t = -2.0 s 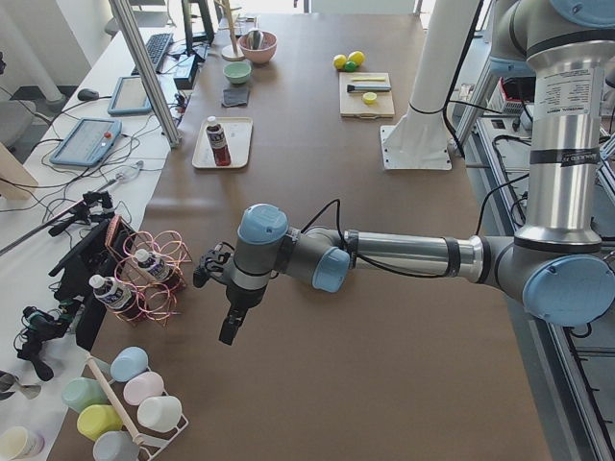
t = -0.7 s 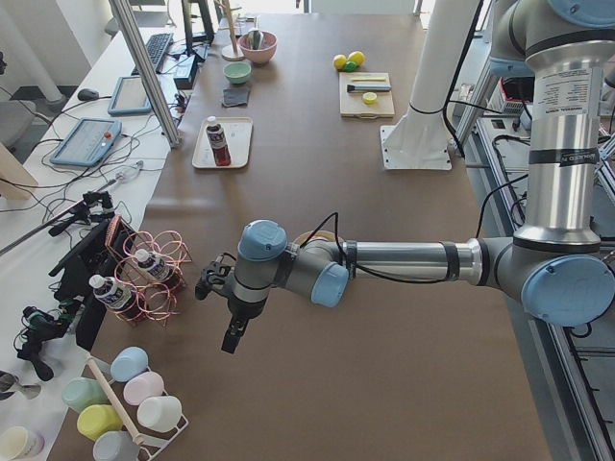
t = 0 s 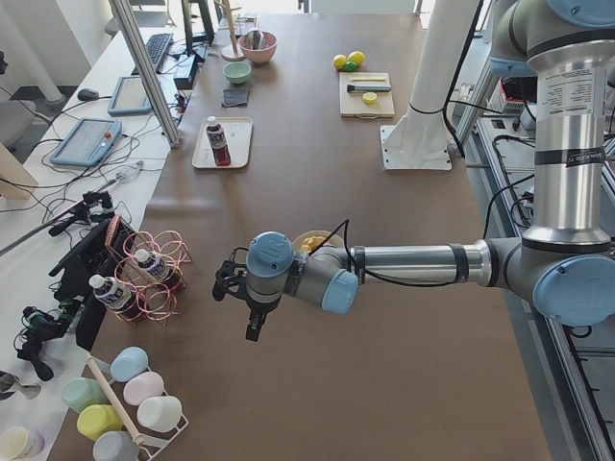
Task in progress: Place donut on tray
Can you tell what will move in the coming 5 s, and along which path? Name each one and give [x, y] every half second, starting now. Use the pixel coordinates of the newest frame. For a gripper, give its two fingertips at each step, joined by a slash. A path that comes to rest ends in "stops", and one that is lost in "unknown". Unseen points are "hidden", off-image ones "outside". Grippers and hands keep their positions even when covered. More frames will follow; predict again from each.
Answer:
white round plate: [319, 257] [319, 257] [319, 257] [319, 257] [319, 257] [319, 257] [319, 257] [320, 256] [319, 253] [315, 248] [309, 226]
golden twisted donut: [315, 247] [315, 247] [315, 247] [315, 247] [315, 247] hidden hidden hidden [312, 243] [309, 238] [305, 218]
robot's left gripper: [253, 333]/[264, 300] [257, 335]/[267, 302] [256, 334]/[266, 301] [263, 307]/[268, 277] [283, 284]/[286, 256] [298, 291]/[302, 264] [302, 291]/[305, 269] [305, 286]/[307, 272] [308, 281]/[308, 279] [308, 276]/[309, 275] [304, 254]/[304, 253]

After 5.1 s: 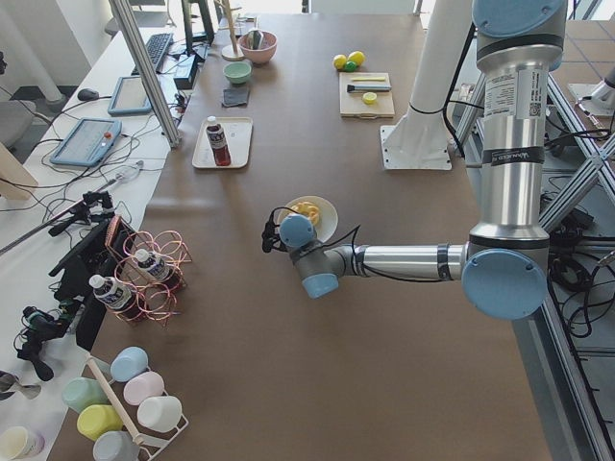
white round plate: [307, 221] [282, 171] [277, 137] [282, 116] [288, 108] [293, 102] [294, 102] [294, 102] [294, 102] [291, 102] [283, 102]
golden twisted donut: [304, 213] [277, 167] [272, 134] [276, 114] [284, 107] [290, 101] [291, 101] [291, 101] [291, 101] [288, 101] [280, 100]
robot's left gripper: [298, 245]/[299, 244] [275, 205]/[275, 204] [265, 159]/[265, 158] [284, 132]/[284, 131] [294, 121]/[294, 120] [296, 120]/[296, 120] [297, 120]/[297, 119] [297, 120]/[297, 119] [297, 120]/[297, 119] [296, 122]/[296, 118] [296, 128]/[297, 108]
robot's right gripper: [300, 13]/[300, 7] [293, 15]/[292, 9] [284, 29]/[285, 25] [283, 43]/[284, 37] [283, 63]/[286, 59] [289, 76]/[293, 73] [293, 85]/[296, 82] stops

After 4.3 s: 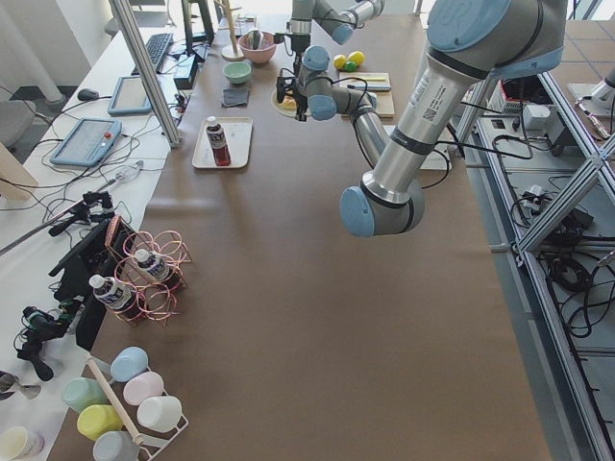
white round plate: [294, 102] [285, 102] [277, 102] [267, 103] [244, 110] [226, 117] [224, 124] [222, 131] stops
golden twisted donut: [291, 101] [283, 101] [274, 100] [264, 101] [240, 108] [223, 115] [223, 121] [223, 127] stops
robot's left gripper: [297, 121]/[297, 120] [296, 127]/[296, 111] [296, 129]/[297, 108] [296, 128]/[296, 107] [294, 128]/[294, 107] [292, 128]/[292, 108] [290, 128]/[290, 108] [288, 128]/[288, 108] [285, 127]/[285, 106] [272, 129]/[274, 108] [260, 146]/[265, 128]
robot's right gripper: [296, 87]/[296, 87] [295, 87]/[295, 87] [291, 87]/[292, 86] [275, 89]/[275, 88] [247, 90]/[247, 90] [233, 105]/[233, 105] [230, 115]/[231, 115] [227, 115]/[230, 113] [223, 102]/[232, 95] [241, 69]/[249, 60] [265, 41]/[267, 28]

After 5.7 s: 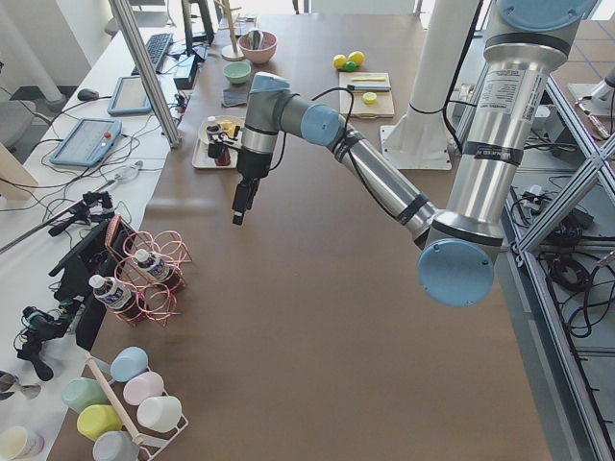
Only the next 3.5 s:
robot's left gripper: [239, 220]/[248, 206] [235, 273]/[257, 260] [230, 307]/[253, 288] [248, 331]/[264, 301] [258, 325]/[271, 293] stops
robot's right gripper: [294, 16]/[293, 3] [305, 13]/[305, 1] [310, 14]/[309, 3] [314, 17]/[313, 7] [314, 17]/[315, 10] [301, 14]/[302, 8] stops

